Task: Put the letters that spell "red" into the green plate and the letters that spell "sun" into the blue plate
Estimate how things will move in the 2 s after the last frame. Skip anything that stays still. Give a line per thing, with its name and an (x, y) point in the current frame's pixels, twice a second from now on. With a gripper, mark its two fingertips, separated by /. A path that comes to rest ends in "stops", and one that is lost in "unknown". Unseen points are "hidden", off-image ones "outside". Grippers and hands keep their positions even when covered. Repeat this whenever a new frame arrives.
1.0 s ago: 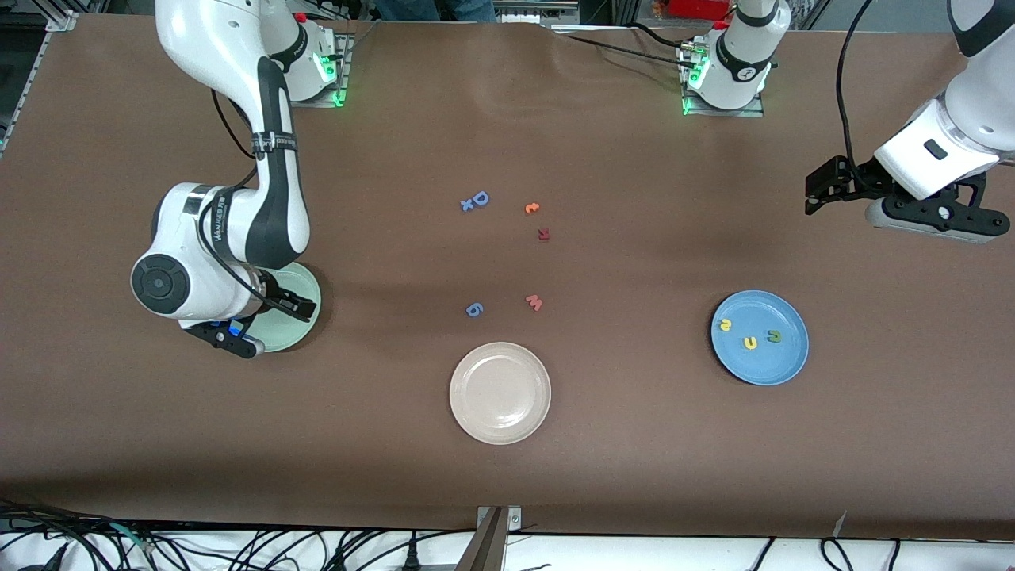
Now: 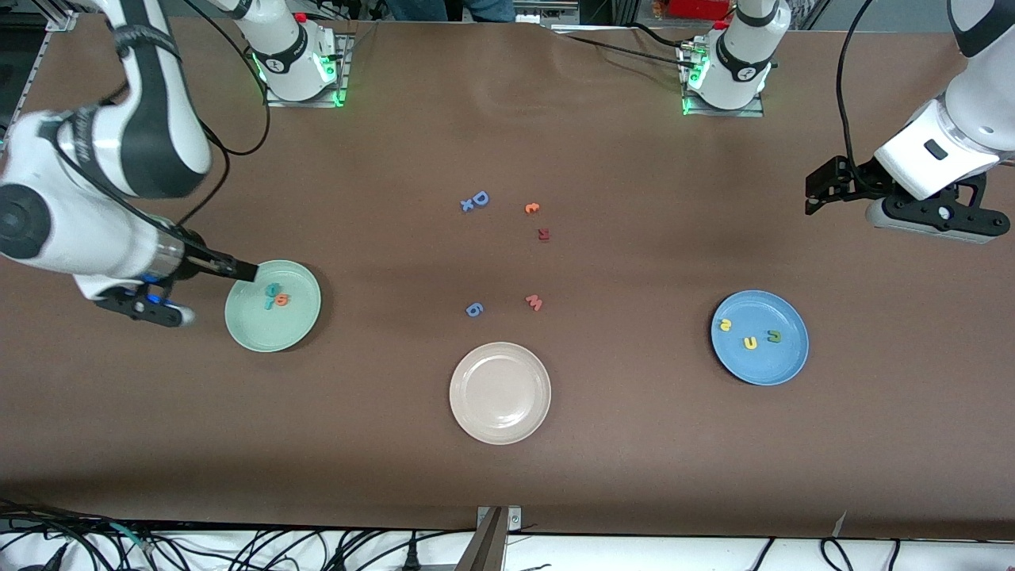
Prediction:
robot's right gripper: (203, 257)/(251, 271) (142, 212)/(195, 222) (119, 200)/(176, 205) (119, 202)/(177, 206) (107, 211)/(169, 215)

